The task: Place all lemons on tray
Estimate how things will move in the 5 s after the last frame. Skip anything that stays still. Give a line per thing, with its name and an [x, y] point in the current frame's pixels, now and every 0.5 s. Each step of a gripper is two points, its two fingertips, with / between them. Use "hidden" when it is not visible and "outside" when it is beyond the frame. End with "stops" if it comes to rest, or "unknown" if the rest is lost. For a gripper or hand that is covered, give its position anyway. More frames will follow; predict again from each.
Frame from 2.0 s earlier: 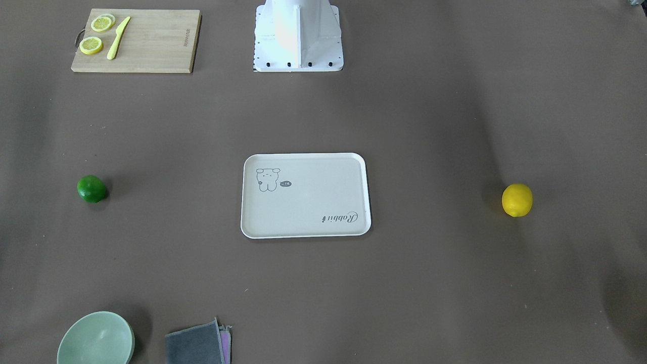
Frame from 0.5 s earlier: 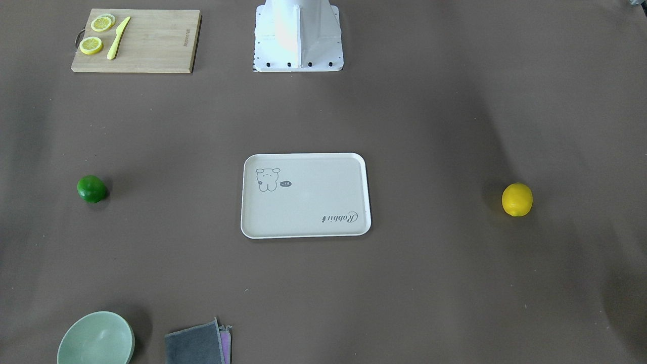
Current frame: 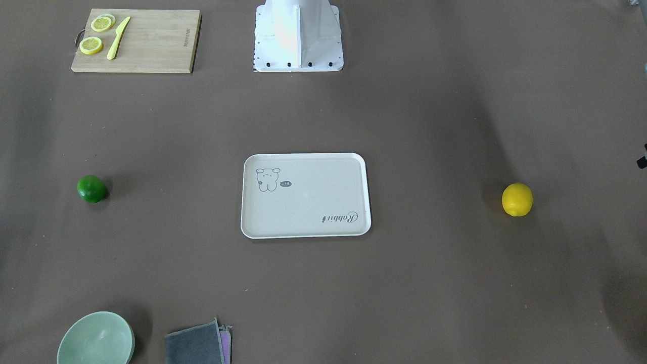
yellow lemon: [517, 200] [516, 200] [516, 200] [516, 200] [516, 200] [516, 200] [515, 200] [512, 199] [503, 199] [465, 197] [406, 192]
robot's left gripper: outside/[643, 167] [615, 200]/[580, 189] [556, 210]/[523, 197] [526, 205]/[495, 191] [543, 210]/[510, 197] [549, 209]/[515, 197] [534, 204]/[502, 192] [525, 201]/[495, 190] [516, 199]/[494, 192] [469, 199]/[447, 196] [400, 188]/[378, 188]
robot's right gripper: outside [8, 168]/outside [20, 170]/outside [23, 170]/outside [27, 169]/outside [29, 169]/outside stops

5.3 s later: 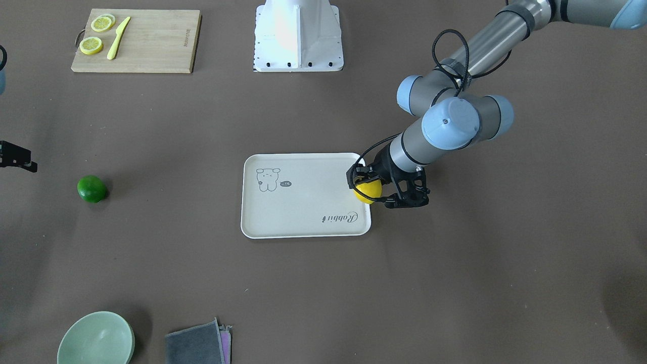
yellow lemon: [368, 188] [356, 193] stops
green lime: [92, 189] [92, 189] [92, 189] [92, 189] [92, 189] [92, 189] [93, 189] [107, 191] [169, 194] [220, 196] [241, 196]
robot's left gripper: [375, 183]/[352, 183] [372, 180]/[340, 181] [416, 200]/[383, 203] [512, 219]/[479, 216] [551, 222]/[517, 215] stops
robot's right gripper: [34, 169]/outside [35, 168]/outside [46, 169]/[8, 177] [73, 168]/[34, 174] [93, 170]/[54, 177] [114, 171]/[76, 184] [110, 172]/[75, 187] [107, 180]/[87, 189] [153, 187]/[132, 193] [249, 184]/[229, 187] [282, 179]/[254, 183]

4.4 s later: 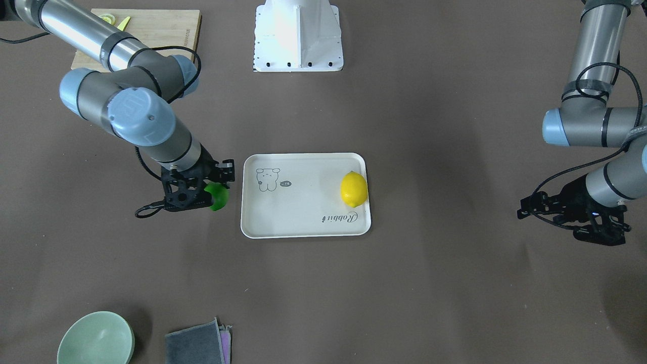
green lime: [214, 196] [235, 196] [256, 196] [270, 196] stops
robot's left gripper: [554, 222]/[520, 215] [553, 221]/[520, 214] [553, 221]/[519, 214] [571, 223]/[537, 216] [632, 220]/[595, 212] outside outside outside outside outside outside
robot's right gripper: [224, 185]/[204, 188] [277, 180]/[257, 183] [281, 183]/[244, 187] [248, 196]/[209, 200] [134, 193]/[93, 200] outside outside outside stops

